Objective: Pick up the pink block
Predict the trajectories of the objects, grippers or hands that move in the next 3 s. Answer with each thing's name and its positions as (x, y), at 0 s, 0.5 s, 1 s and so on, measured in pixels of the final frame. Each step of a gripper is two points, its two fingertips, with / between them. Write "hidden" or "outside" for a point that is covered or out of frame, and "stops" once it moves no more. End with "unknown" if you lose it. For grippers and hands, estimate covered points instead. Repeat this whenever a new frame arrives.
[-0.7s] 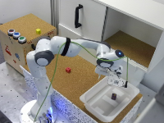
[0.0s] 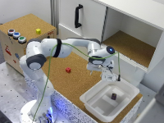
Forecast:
gripper: (103, 73)/(93, 72) (93, 70)/(84, 67) (81, 69)/(72, 65) (72, 67)/(64, 64) (71, 68)/(63, 65) (72, 68)/(64, 66) (72, 69)/(64, 66)

